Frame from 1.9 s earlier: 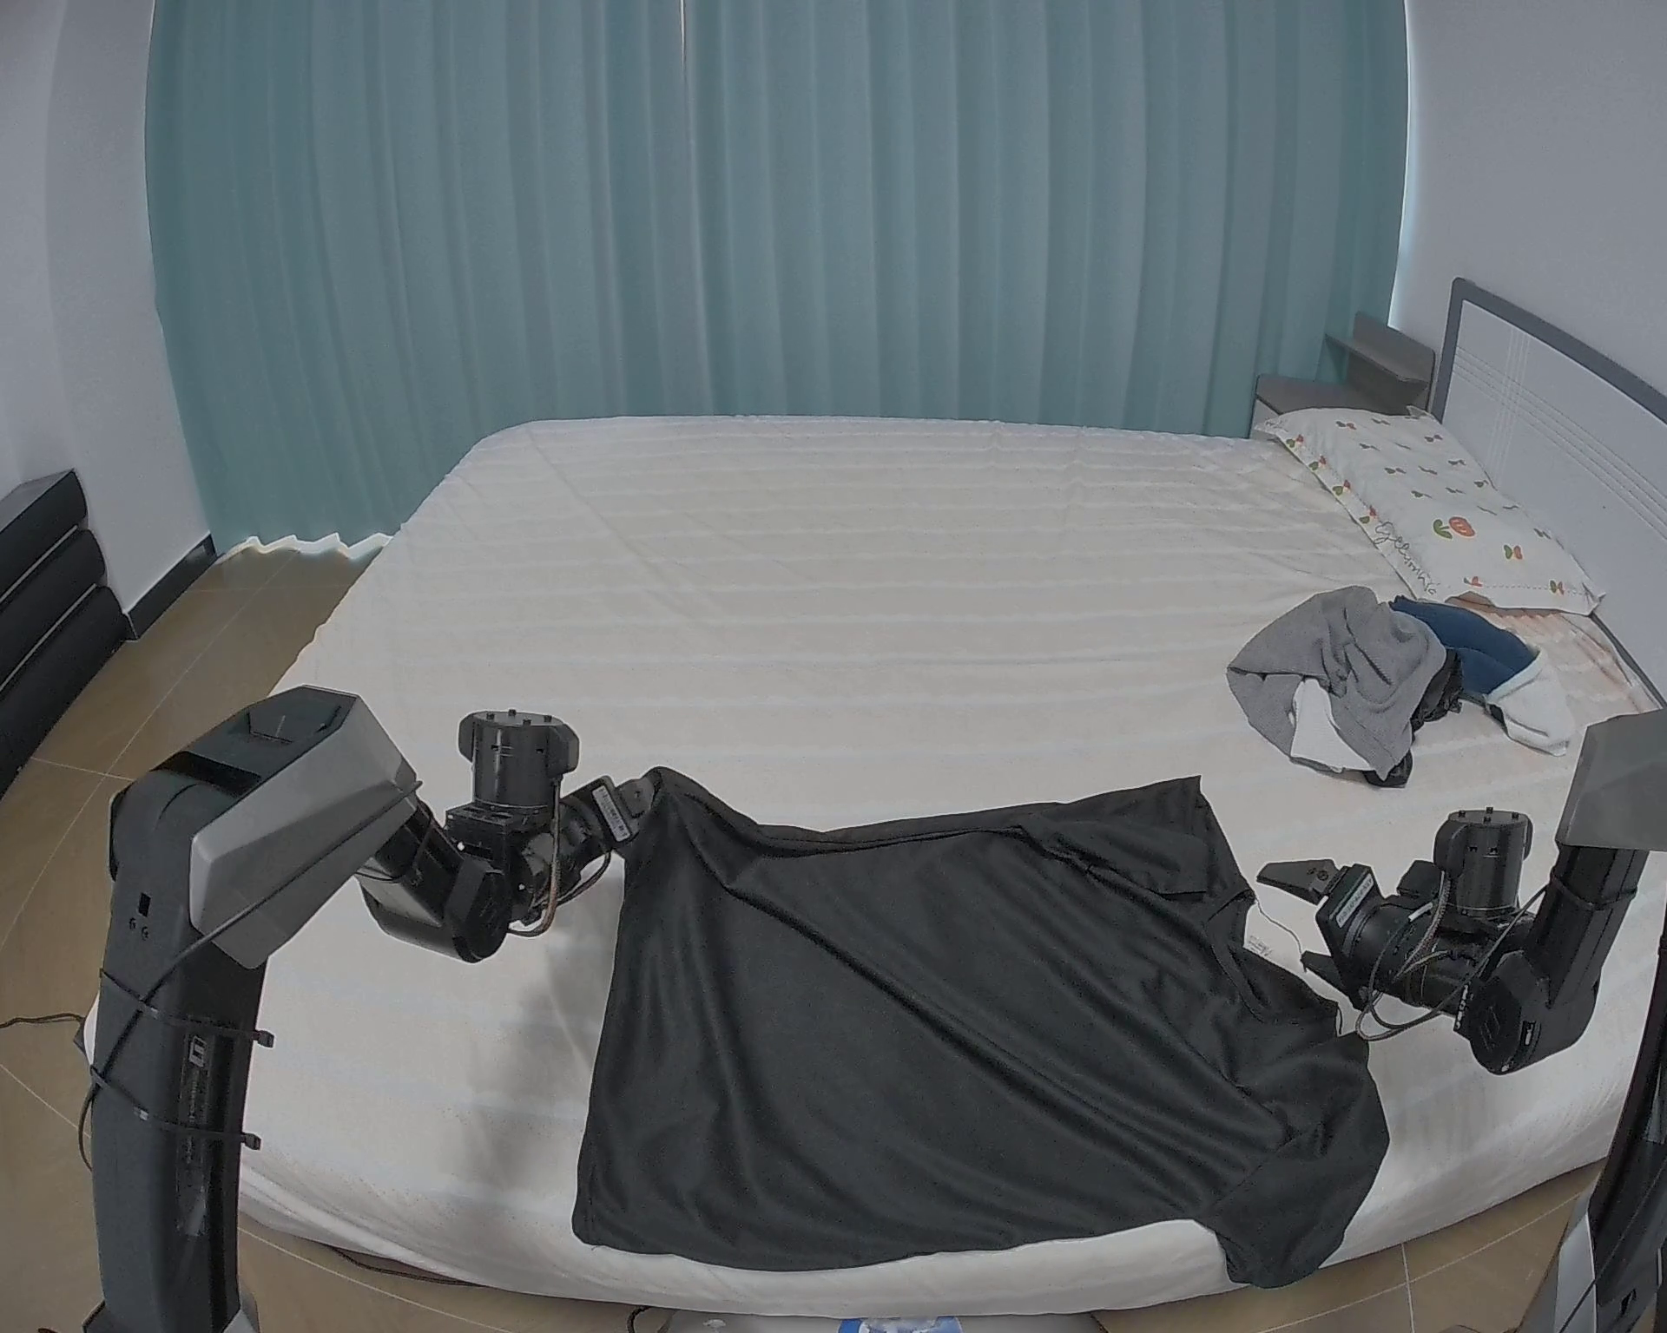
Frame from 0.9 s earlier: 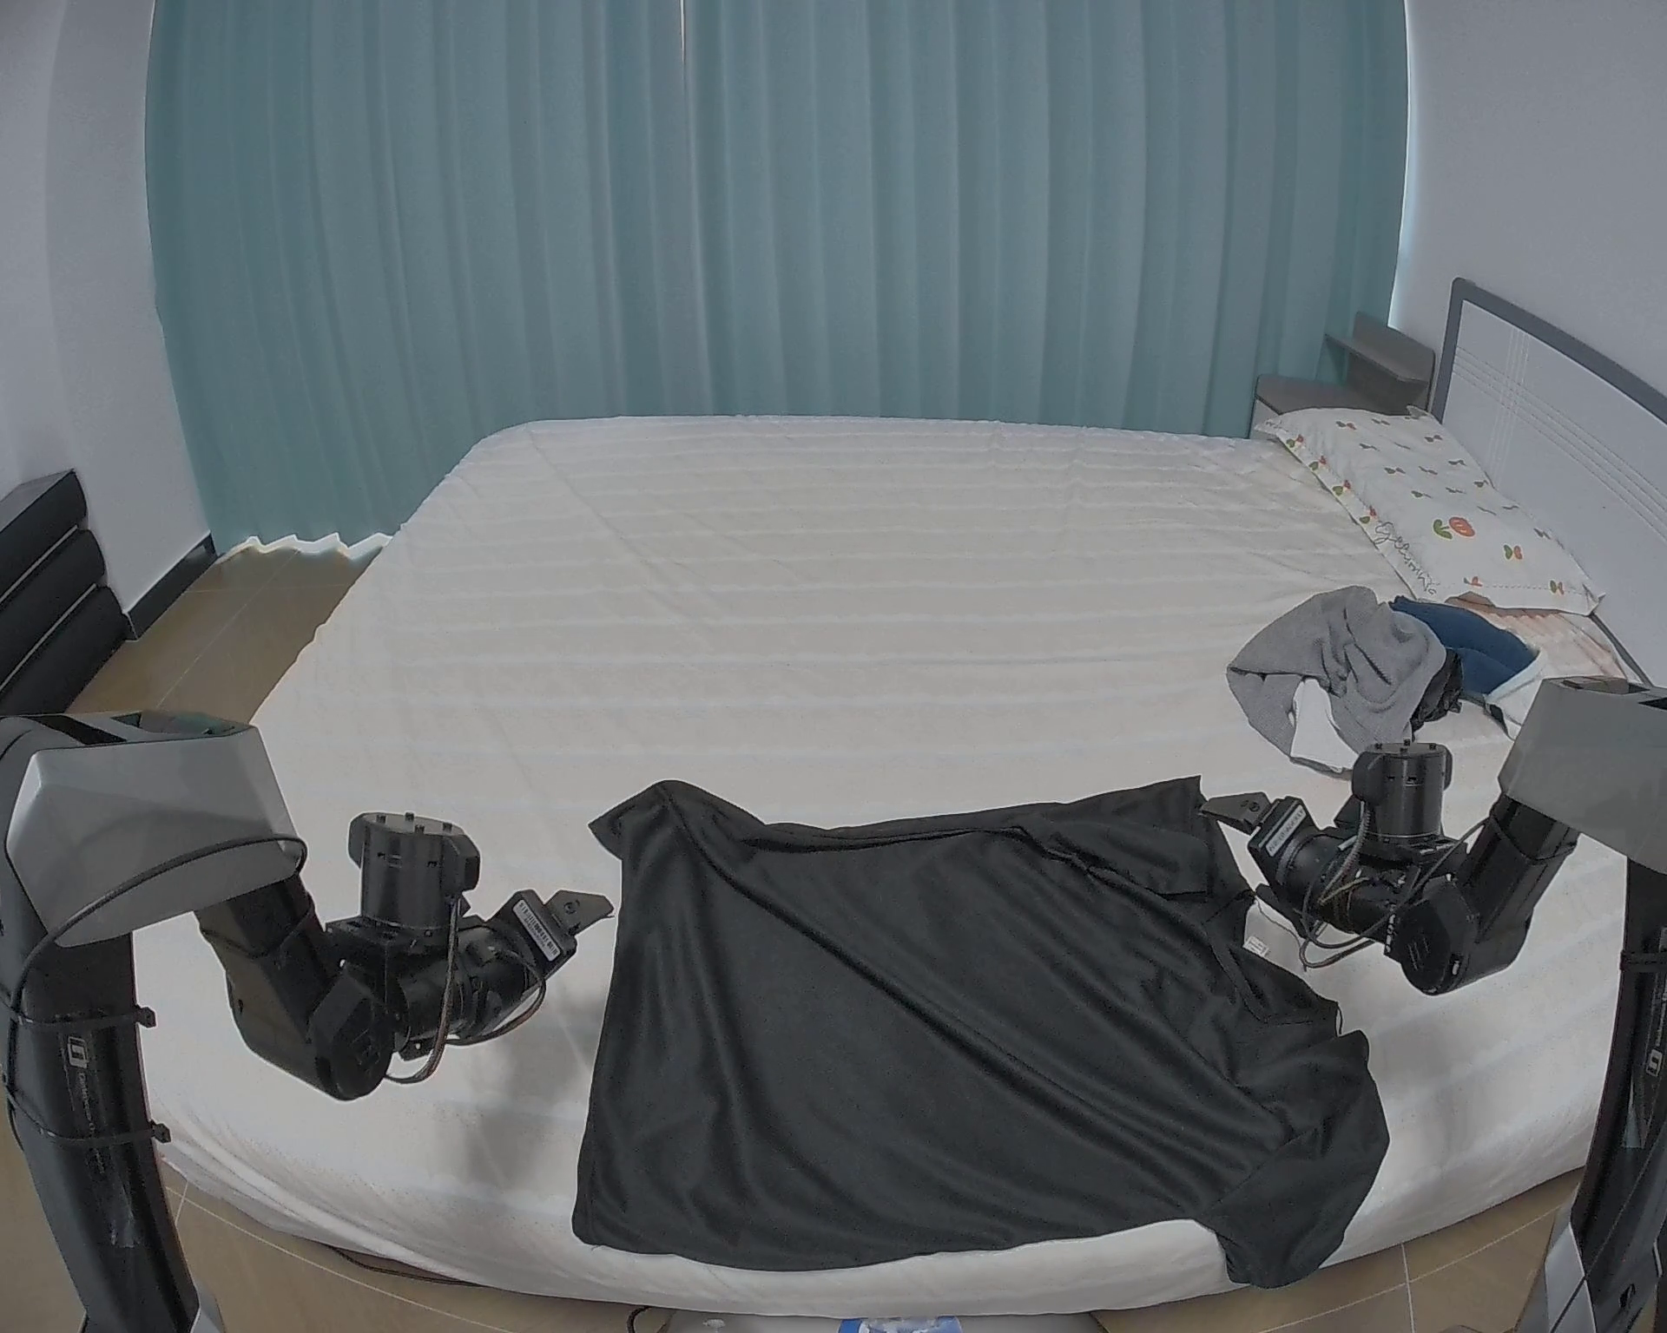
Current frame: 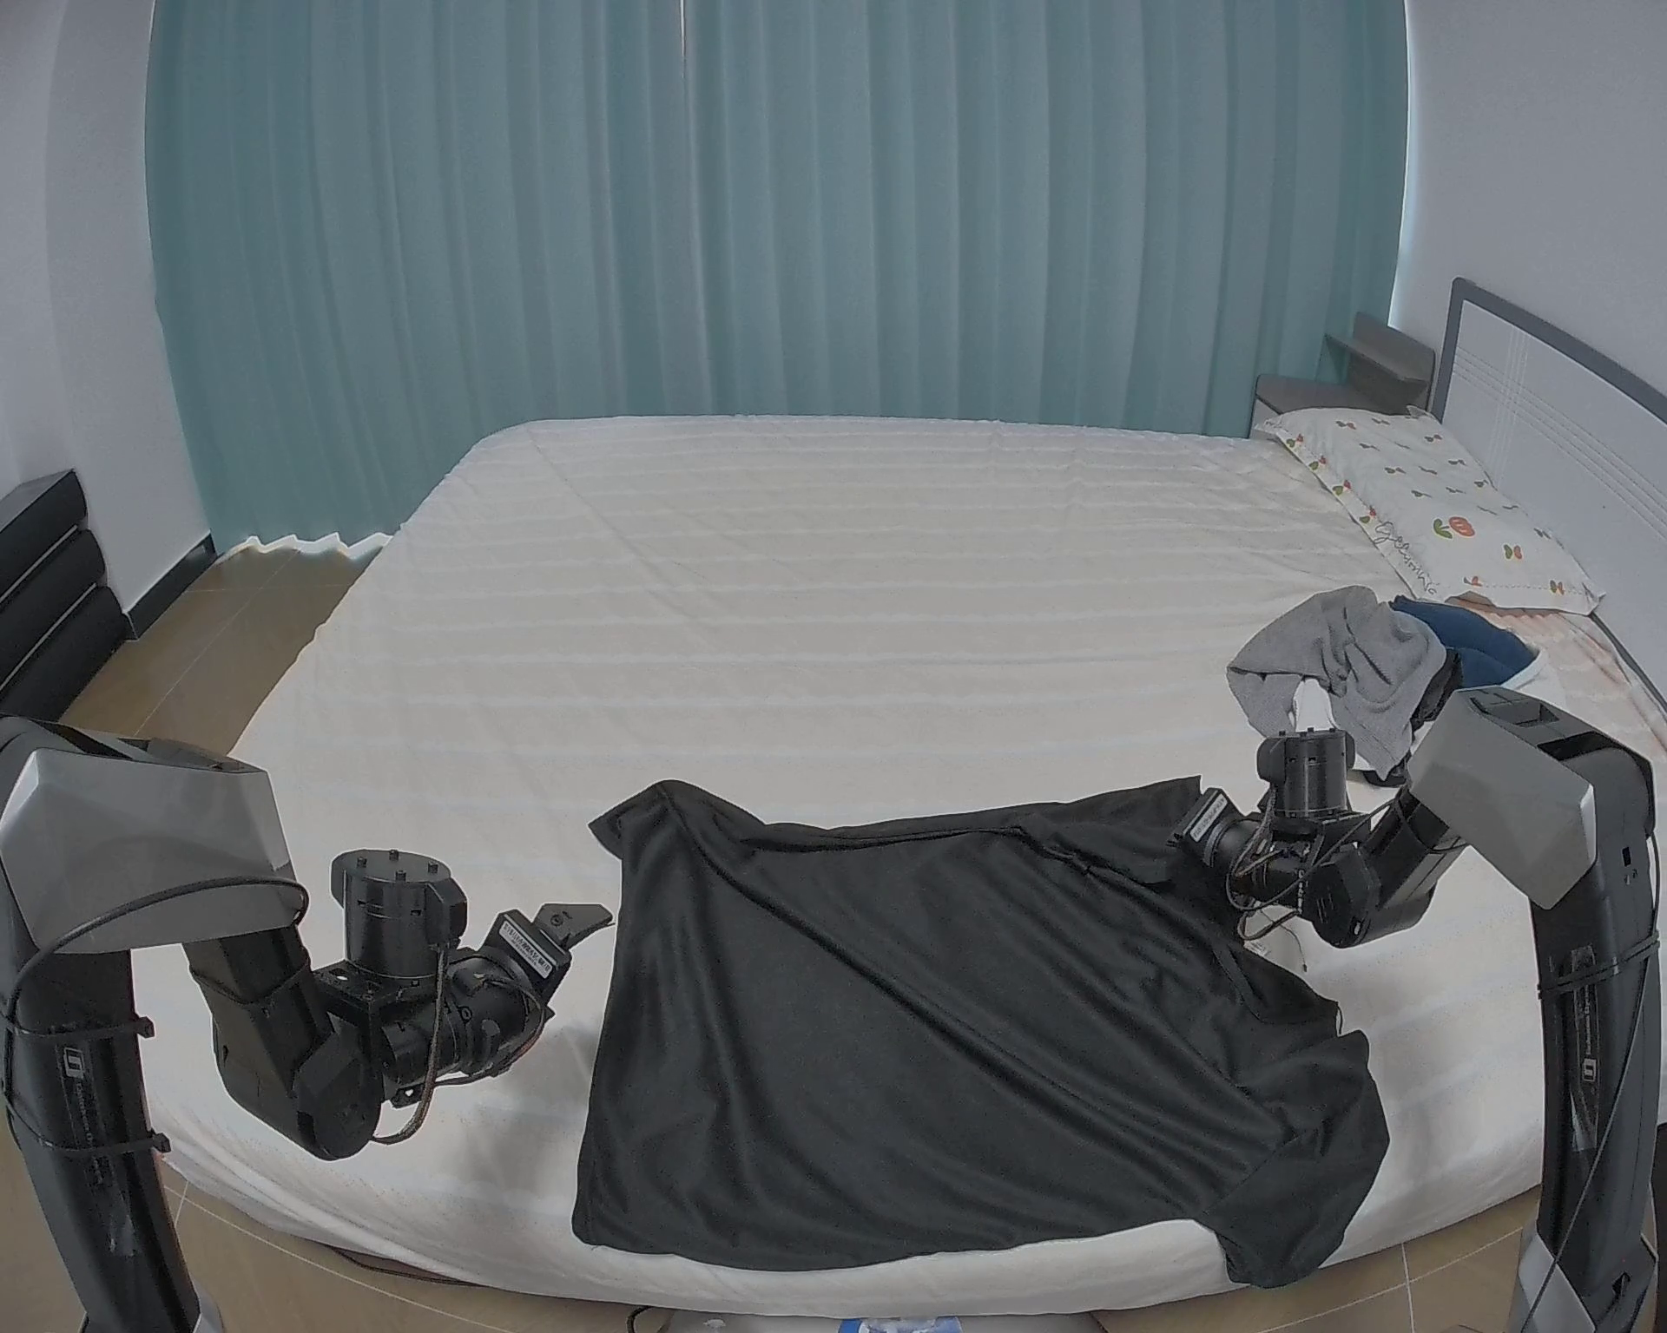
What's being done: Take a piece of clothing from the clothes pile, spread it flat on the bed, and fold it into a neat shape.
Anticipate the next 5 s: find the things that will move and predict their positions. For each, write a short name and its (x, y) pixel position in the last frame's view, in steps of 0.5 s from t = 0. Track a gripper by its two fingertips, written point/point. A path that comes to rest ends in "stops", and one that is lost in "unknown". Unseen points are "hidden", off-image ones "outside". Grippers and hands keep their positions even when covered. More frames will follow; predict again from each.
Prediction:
black T-shirt: (953, 1041) (963, 1023) (963, 1019) (958, 1026) (956, 1028) (956, 1028) (962, 1022) (962, 1023) (961, 1023) (959, 1005) (953, 969)
robot's left gripper: (548, 1010)/(605, 919) (549, 1012)/(606, 922) (549, 1018)/(607, 929) (550, 1019)/(609, 930) (551, 1021)/(611, 932) (552, 1021)/(611, 932) (551, 1021)/(611, 933) (552, 1022)/(611, 934) (550, 1022)/(610, 934) (561, 1030)/(622, 943) (574, 1054)/(637, 968)
robot's right gripper: (1185, 819)/(1189, 823) (1199, 668)/(1202, 673) (1160, 628)/(1204, 698) (1177, 727)/(1231, 791) (1200, 776)/(1256, 836) (1217, 799)/(1220, 802) (1233, 726)/(1236, 729) (1212, 730)/(1259, 775) (1248, 778)/(1305, 839) (1301, 849)/(1339, 934) (1312, 911)/(1335, 1006)

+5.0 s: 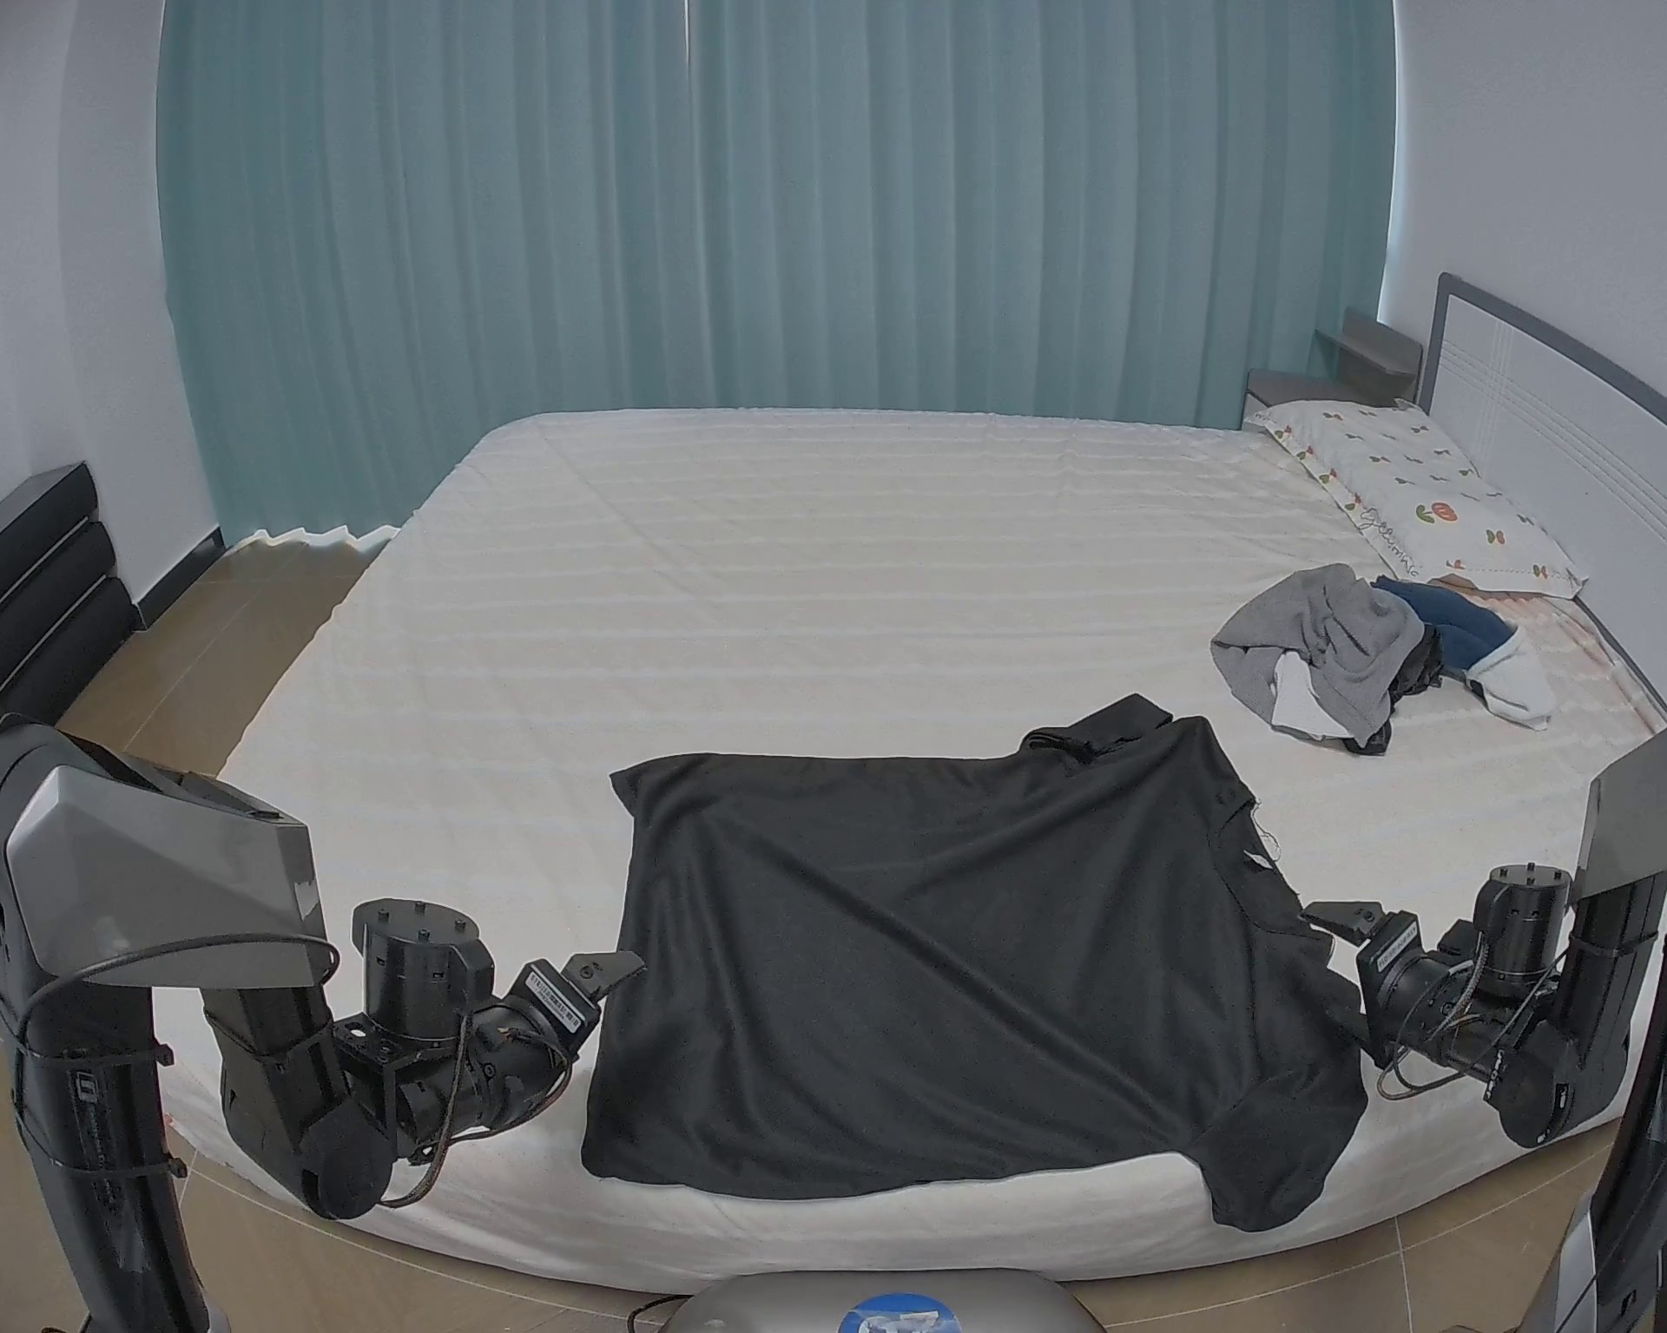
black T-shirt: (953, 969) (903, 972) (880, 982) (879, 971) (882, 945) (881, 935) stops
robot's left gripper: (574, 1054)/(637, 968) (570, 1070)/(637, 987) (503, 1088)/(591, 1032) (498, 1089)/(584, 1032) (484, 1104)/(574, 1050) (514, 1097)/(523, 1093) (457, 1100)/(463, 1098) (438, 1088)/(444, 1087) (443, 1089)/(448, 1087) (454, 1096)/(460, 1094) (454, 1099)/(460, 1097)
robot's right gripper: (1312, 911)/(1335, 1006) (1306, 931)/(1331, 1024) (1300, 941)/(1328, 1033) (1282, 964)/(1317, 1050) (1279, 970)/(1315, 1055) (1278, 974)/(1316, 1057) (1271, 1002)/(1321, 1071) (1235, 983)/(1291, 1044) (1226, 957)/(1229, 961) (1202, 916)/(1227, 936) (1222, 967)/(1283, 1004)

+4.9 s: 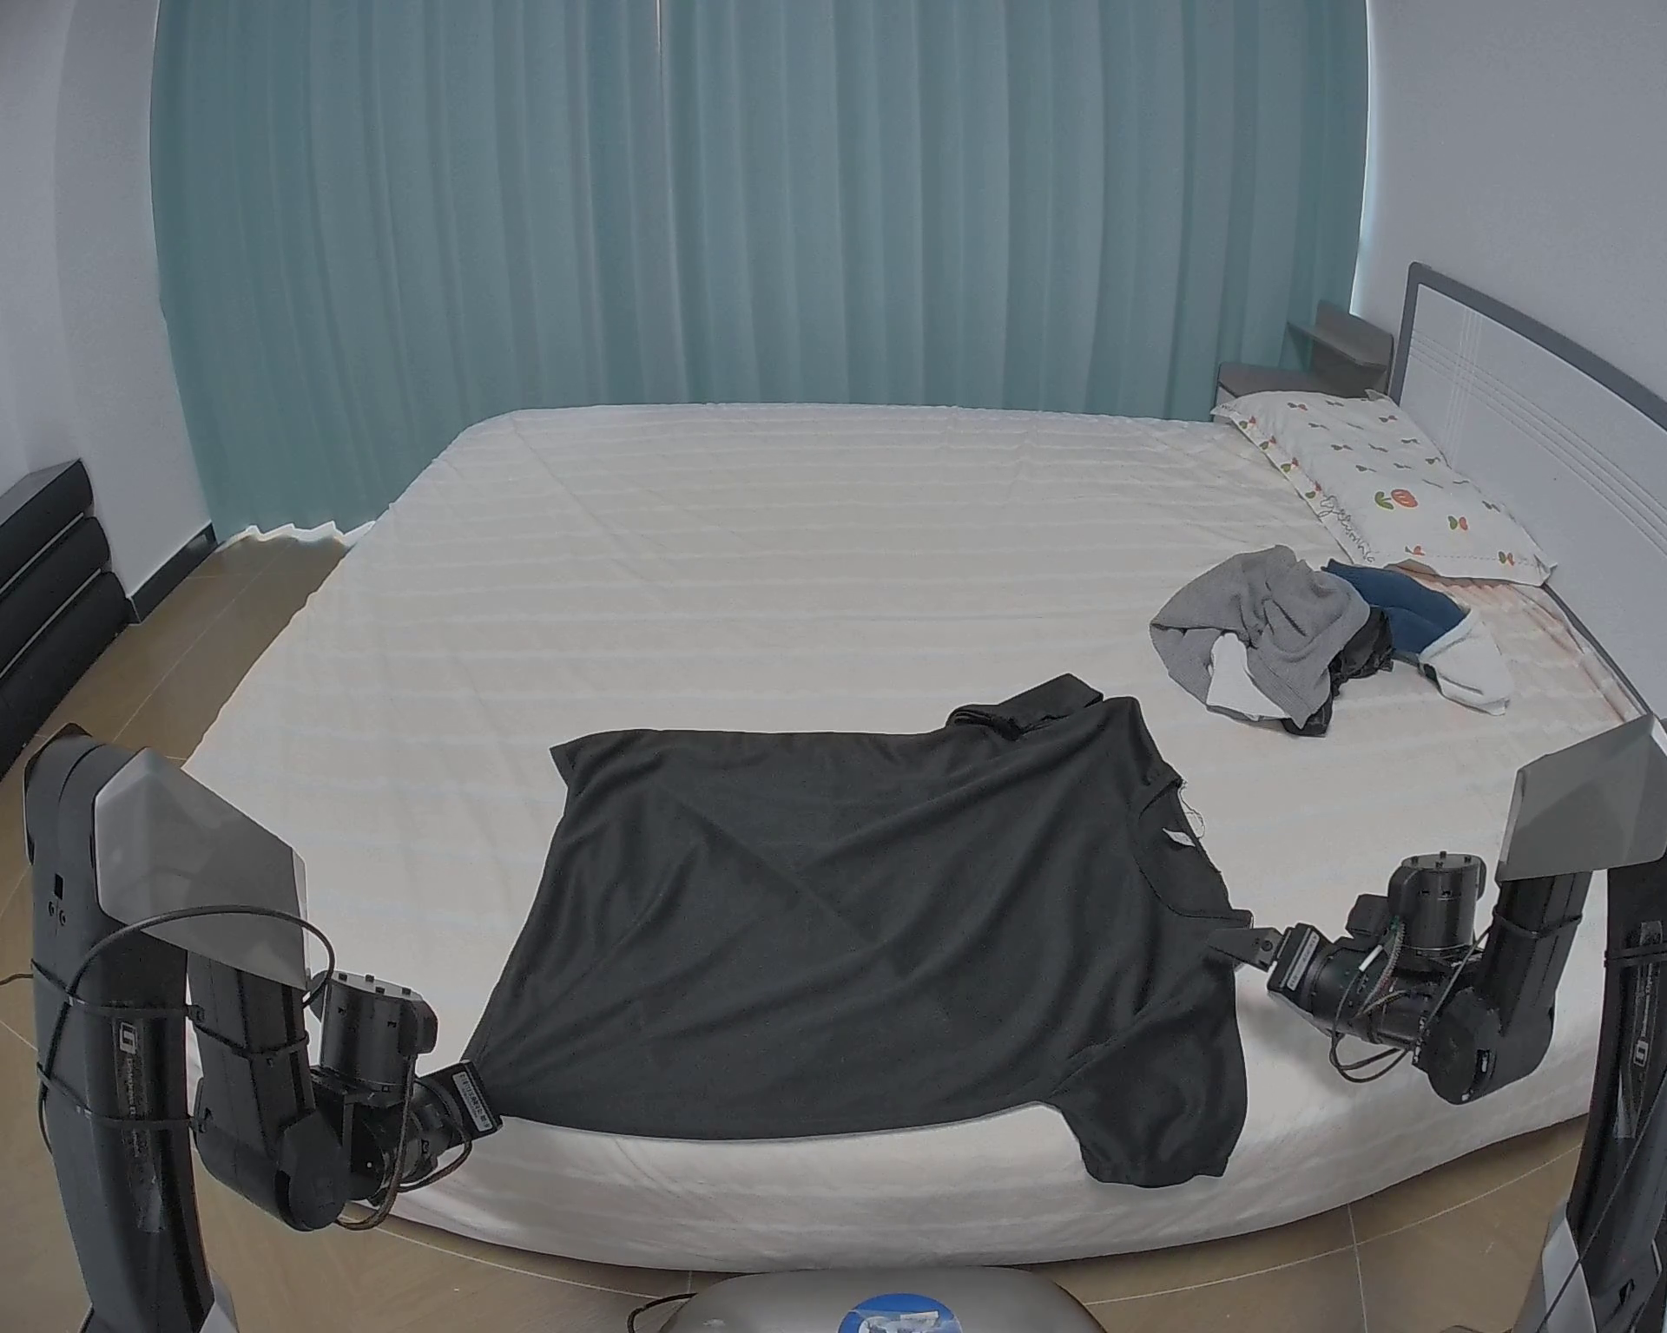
black T-shirt: (873, 927) (873, 927) (877, 935) (881, 943) (882, 946) (883, 948) (880, 974) (886, 981) (892, 998) (898, 1014) (904, 1031)
robot's left gripper: (455, 1099)/(460, 1097) (454, 1099)/(460, 1097) (456, 1101)/(462, 1099) (458, 1133)/(463, 1132) (425, 1149)/(508, 1132) (417, 1078)/(516, 1037) (444, 1055)/(535, 1005) (444, 1048)/(534, 996) (454, 1026)/(537, 964) (475, 920)/(550, 849) (515, 833)/(585, 763)
robot's right gripper: (1219, 941)/(1278, 986) (1194, 1023)/(1257, 1047) (1253, 1076)/(1257, 1077) (1302, 1124)/(1305, 1124) (1284, 1092)/(1336, 1102) (1271, 987)/(1316, 1045) (1254, 958)/(1295, 1023) (1244, 968)/(1286, 1033) (1242, 970)/(1285, 1034) (1233, 982)/(1275, 1049) (1225, 992)/(1265, 1062)

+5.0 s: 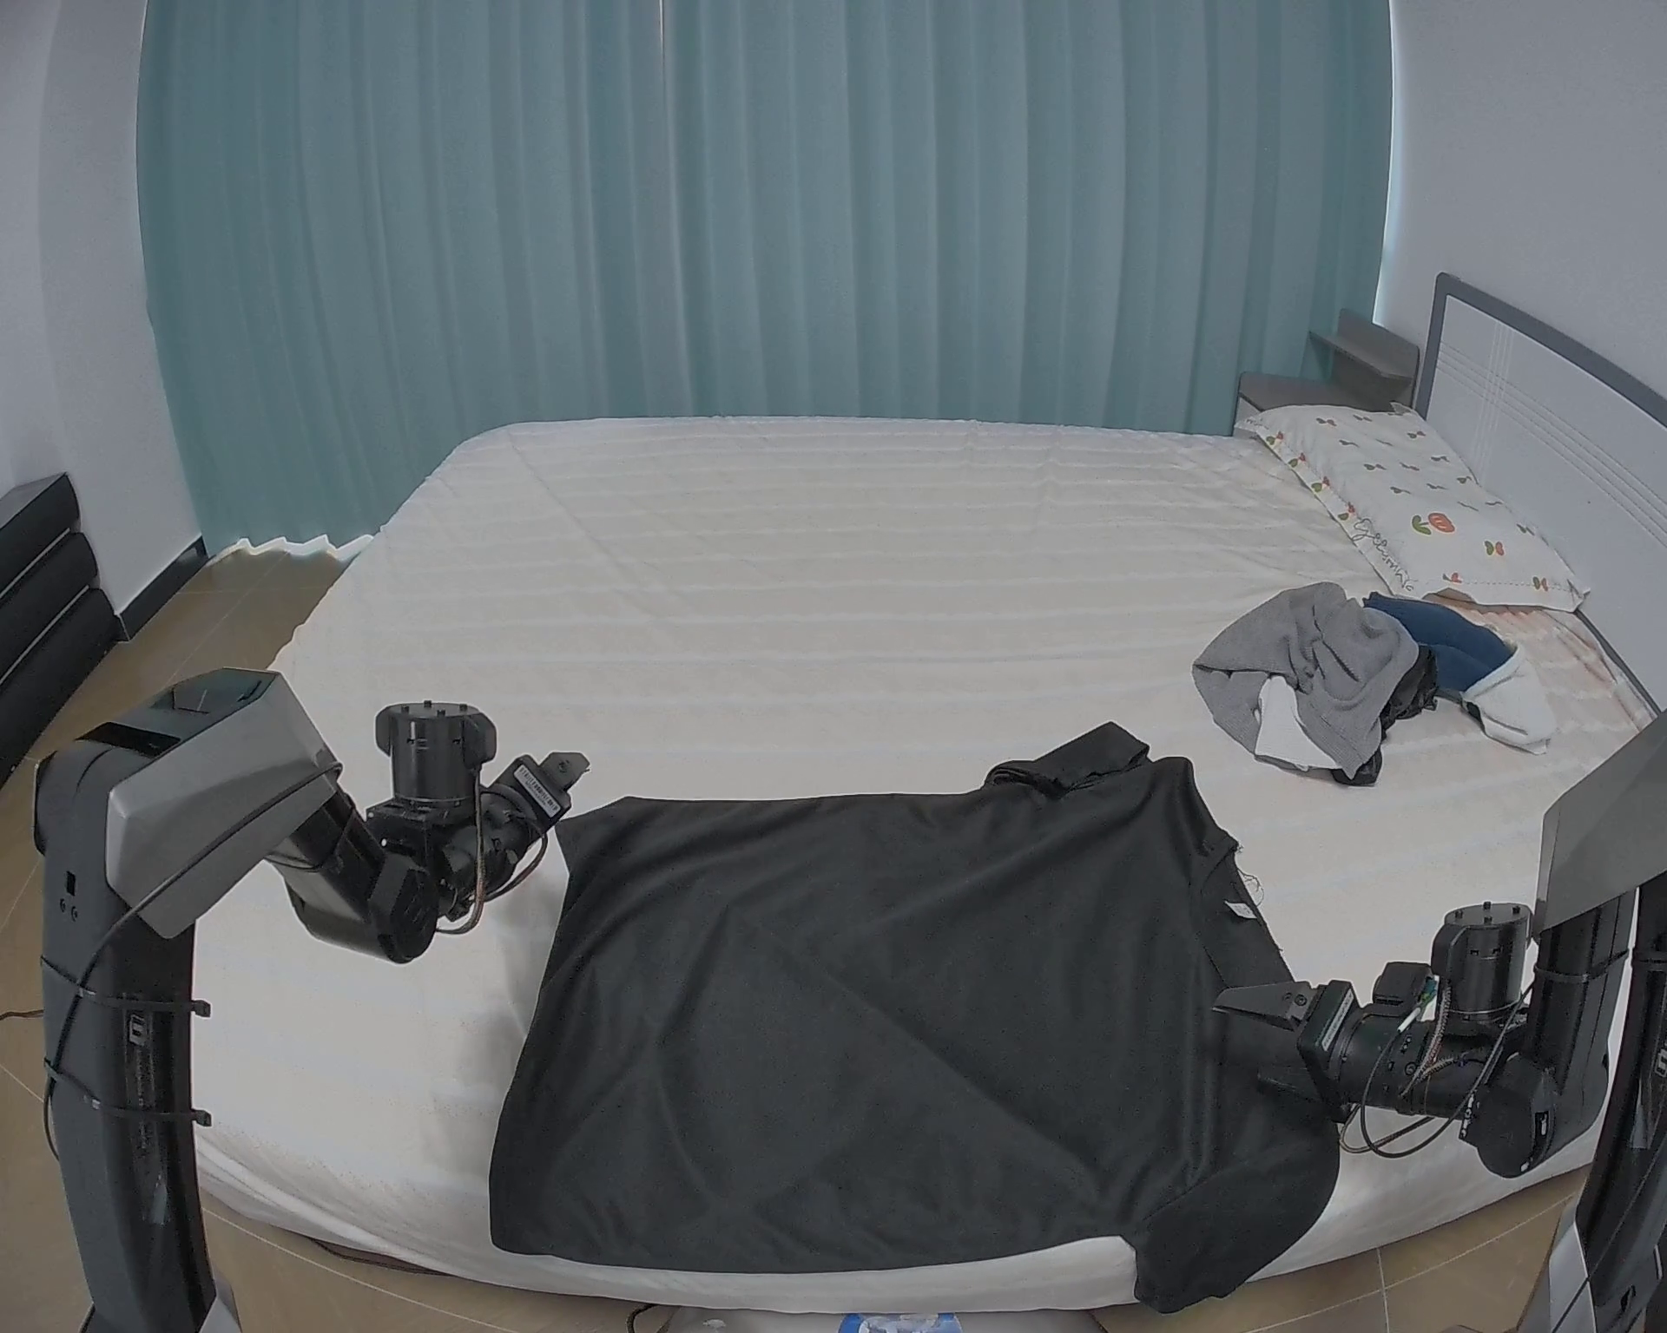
black T-shirt: (904, 1031) (904, 1031) (903, 1029) (899, 1021) (899, 1020) (903, 1003) (907, 986) (911, 962) (914, 935) stops
robot's left gripper: (515, 833)/(585, 763) (538, 855)/(607, 788) (577, 815)/(582, 810) (567, 771)/(570, 767) (563, 790)/(570, 784) (516, 851)/(584, 785) (491, 952)/(564, 882) (482, 1047)/(561, 979) (493, 1104)/(589, 1065) (520, 1100)/(596, 1072) (530, 1116)/(535, 1114)
robot's right gripper: (1225, 992)/(1265, 1062) (1220, 1006)/(1261, 1076) (1217, 1010)/(1259, 1080) (1212, 1017)/(1255, 1086) (1212, 1020)/(1255, 1089) (1212, 1020)/(1254, 1089) (1212, 1020)/(1255, 1090) (1213, 1021)/(1256, 1090) (1213, 1024)/(1256, 1094) (1213, 1025)/(1257, 1094) (1229, 1015)/(1275, 1084)

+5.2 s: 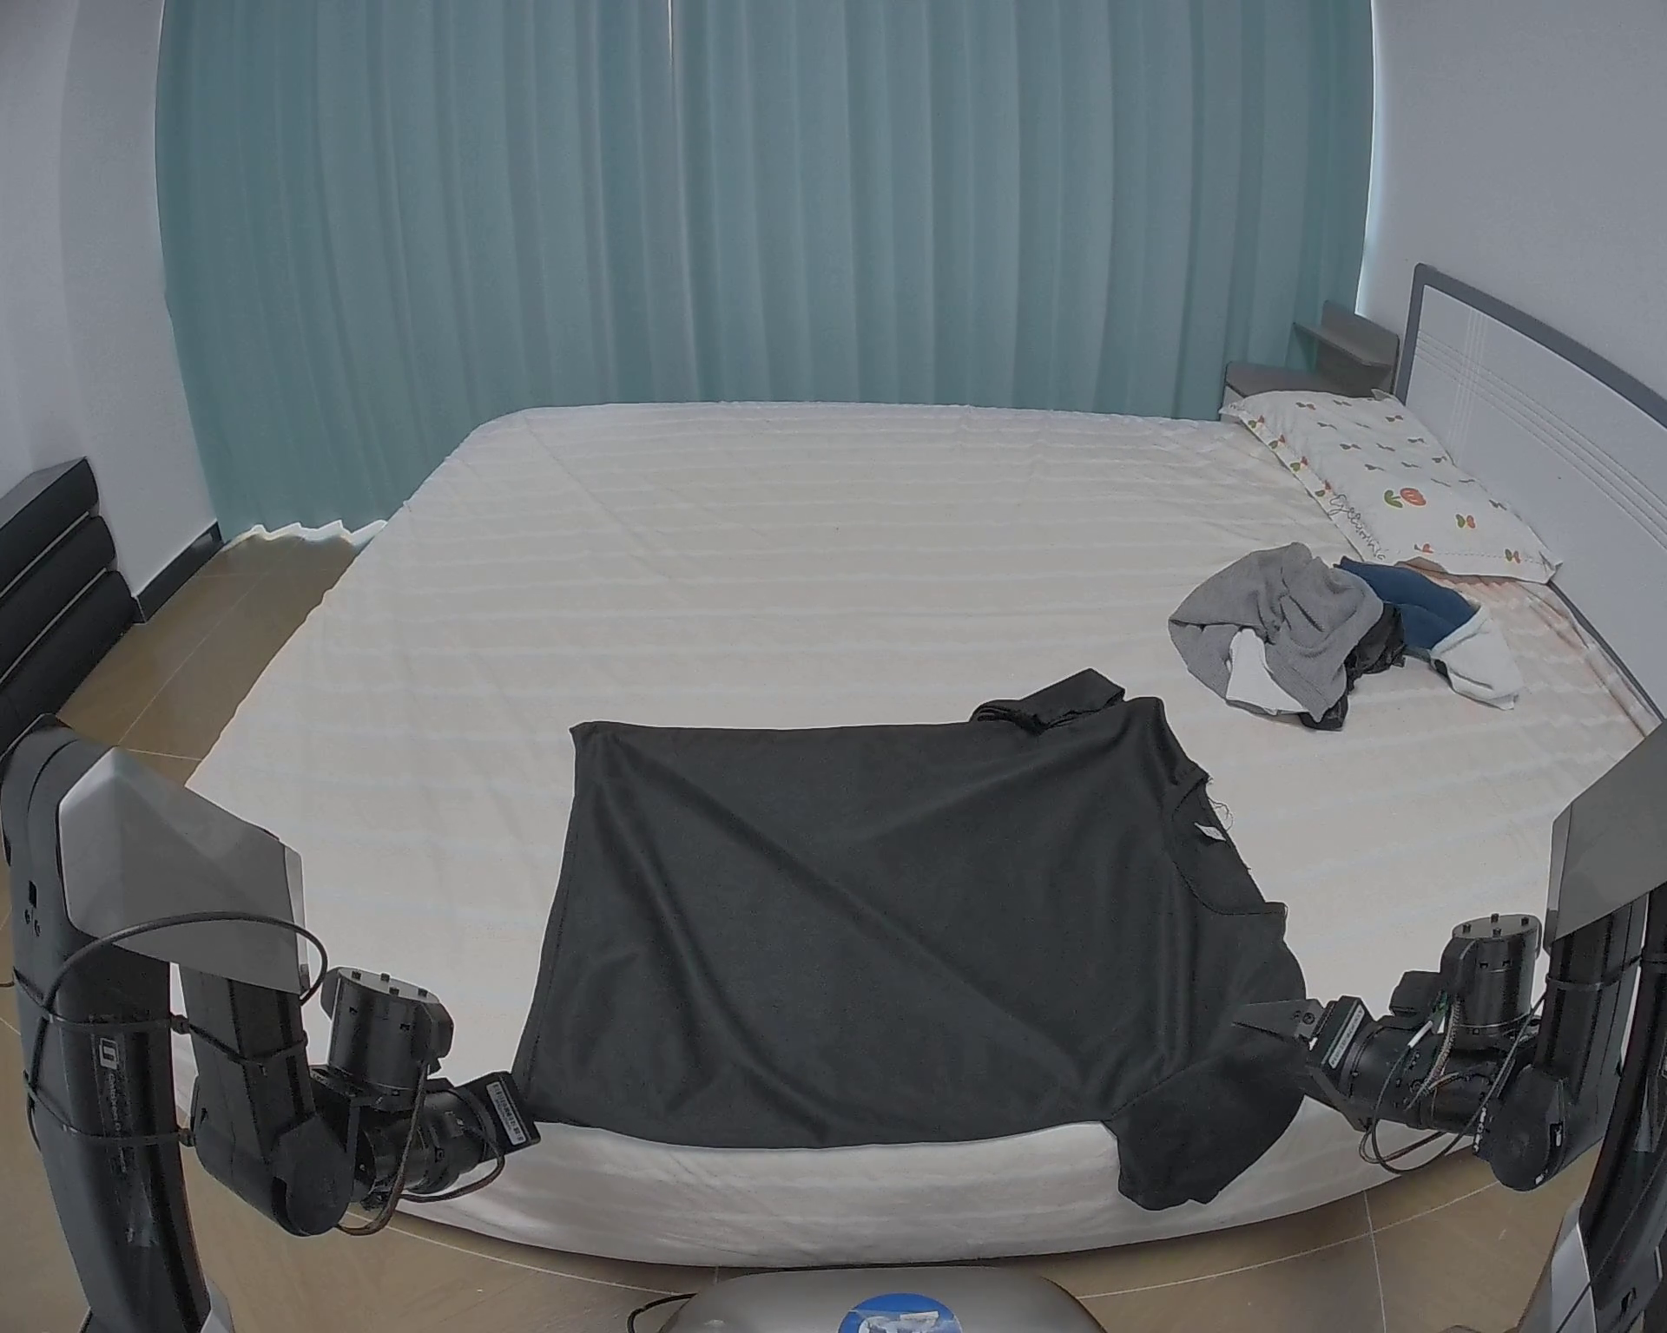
robot's right gripper: (1247, 1006)/(1301, 1065) (1287, 1018)/(1355, 1061) (1271, 969)/(1338, 1012) (1263, 966)/(1299, 988) (1271, 923)/(1274, 925) (1242, 897)/(1294, 931) (1268, 976)/(1327, 1003) (1242, 1076)/(1305, 1084) (1213, 1062)/(1276, 1070) (1273, 1071)/(1276, 1072) (1299, 1105)/(1303, 1106)

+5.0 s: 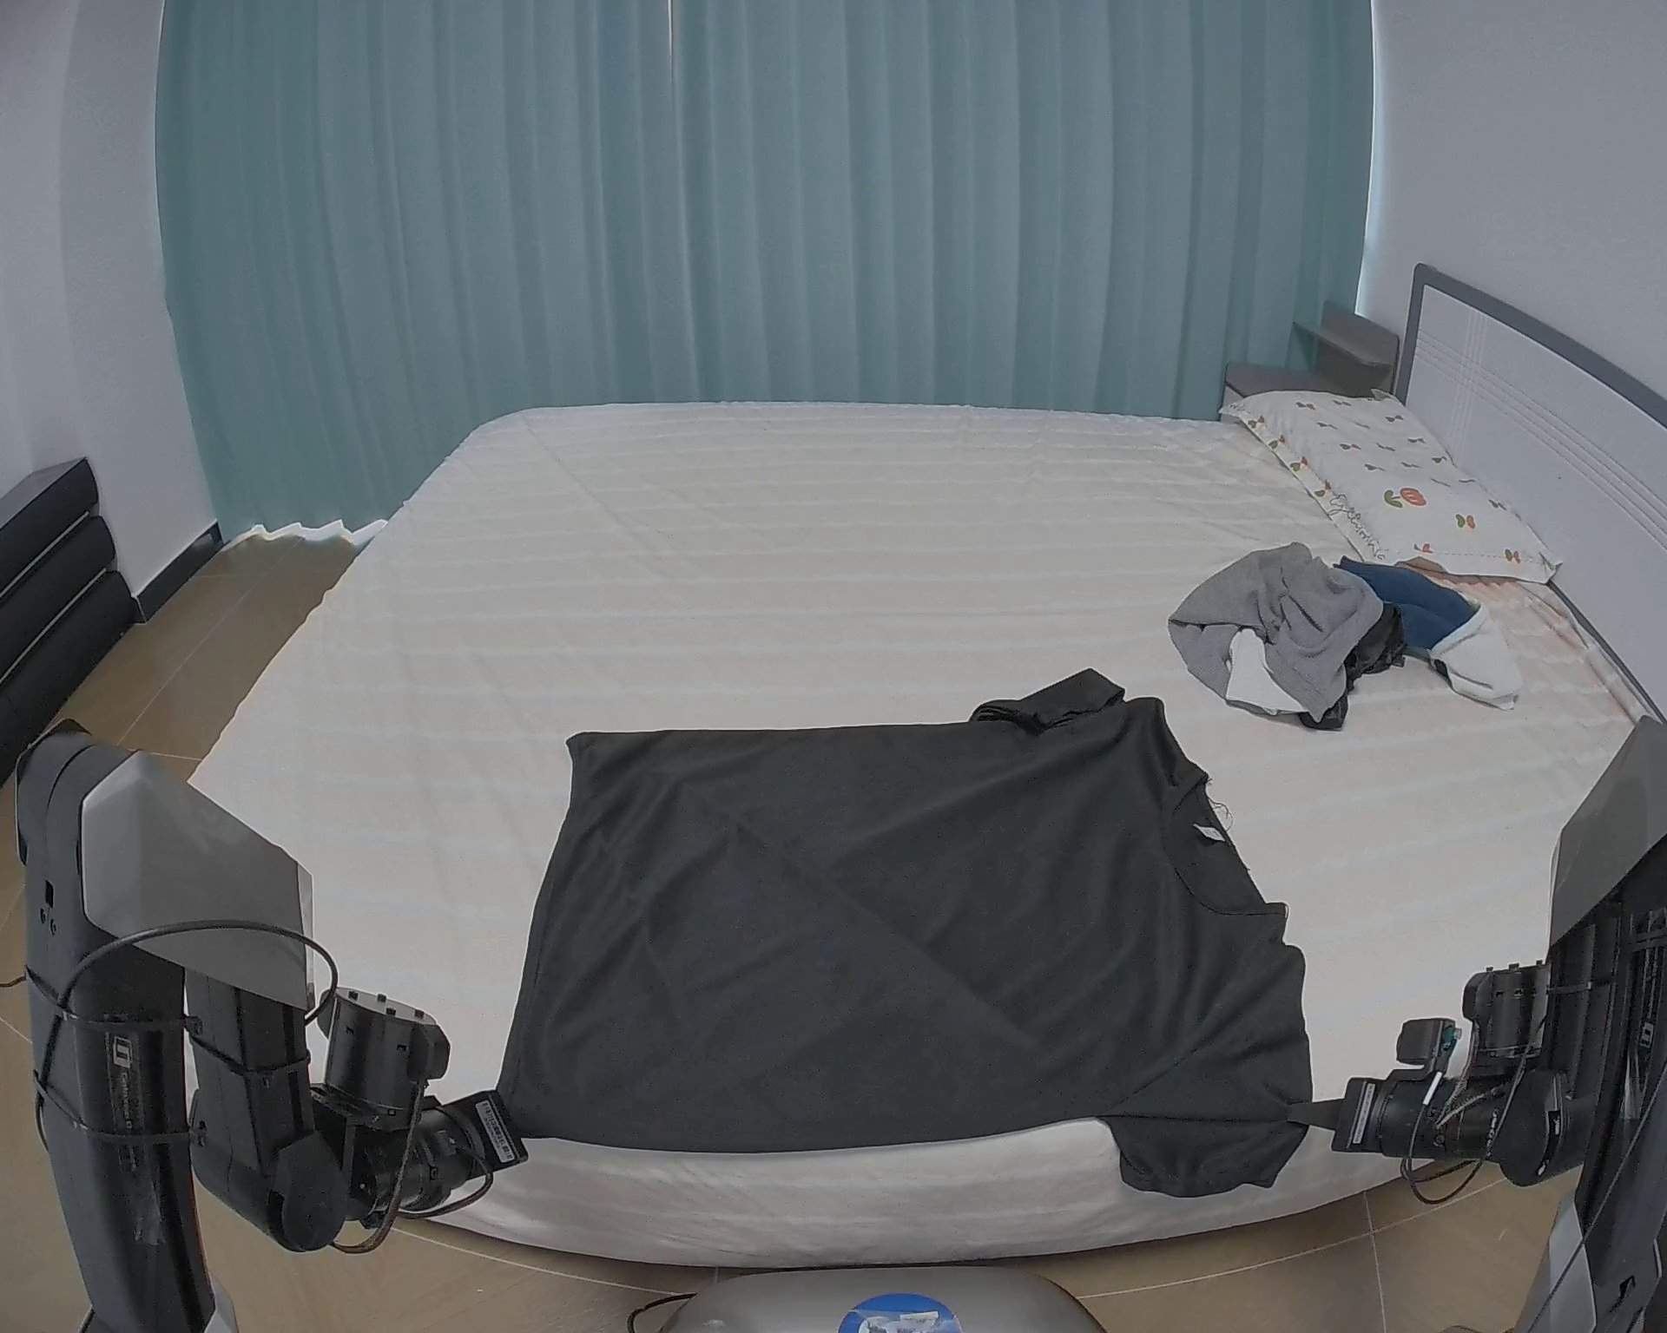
black T-shirt: (909, 937) (912, 945) (933, 955) (930, 953) (930, 952) (930, 951) (930, 950) (930, 951) (929, 955) (928, 967) (929, 991)
robot's left gripper: (493, 1132)/(499, 1130) (471, 1146)/(477, 1145) (457, 1171)/(463, 1171) (512, 1158)/(521, 1157) (512, 1154)/(618, 1160) (532, 1143)/(638, 1157) (539, 1134)/(641, 1147) (568, 1161)/(573, 1162) (534, 1171)/(541, 1172) (504, 1189)/(511, 1191) (481, 1217)/(488, 1219)
robot's right gripper: (1299, 1105)/(1303, 1106) (1308, 1164)/(1312, 1164) (1332, 1185)/(1336, 1185) (1336, 1158)/(1340, 1158) (1333, 1132)/(1337, 1132) (1331, 1127)/(1335, 1127) (1331, 1126)/(1335, 1126) (1332, 1126)/(1335, 1126) (1331, 1156)/(1335, 1156) (1336, 1176)/(1340, 1176) (1345, 1207)/(1349, 1207)

